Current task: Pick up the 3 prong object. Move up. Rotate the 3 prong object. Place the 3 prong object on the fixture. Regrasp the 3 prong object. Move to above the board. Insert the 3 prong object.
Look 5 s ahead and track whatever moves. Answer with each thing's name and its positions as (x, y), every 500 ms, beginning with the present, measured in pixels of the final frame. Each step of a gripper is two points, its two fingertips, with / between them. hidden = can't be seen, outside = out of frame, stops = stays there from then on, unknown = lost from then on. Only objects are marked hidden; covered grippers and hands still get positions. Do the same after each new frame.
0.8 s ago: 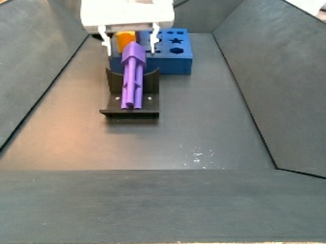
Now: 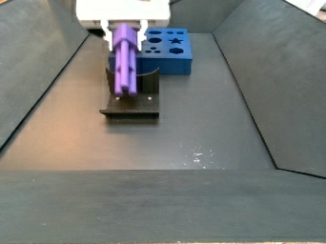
purple three-prong peg: (125, 58) (115, 31) hidden hidden hidden hidden hidden hidden hidden hidden (162, 3)
gripper: (120, 54)/(136, 54) (109, 22)/(128, 23) outside outside outside outside outside outside outside outside outside

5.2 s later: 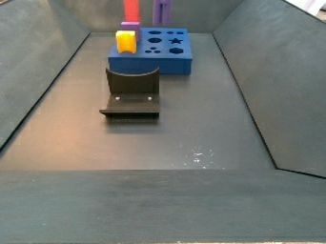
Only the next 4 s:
purple three-prong peg: (162, 3) (160, 10) (154, 15) (155, 23) (155, 24) (155, 24) (154, 24) (153, 27) (155, 33)
gripper: outside outside outside (156, 6)/(162, 12) (155, 6)/(161, 11) (155, 6)/(162, 11) (153, 5)/(160, 10) (153, 7)/(160, 11) (154, 20)/(161, 25)

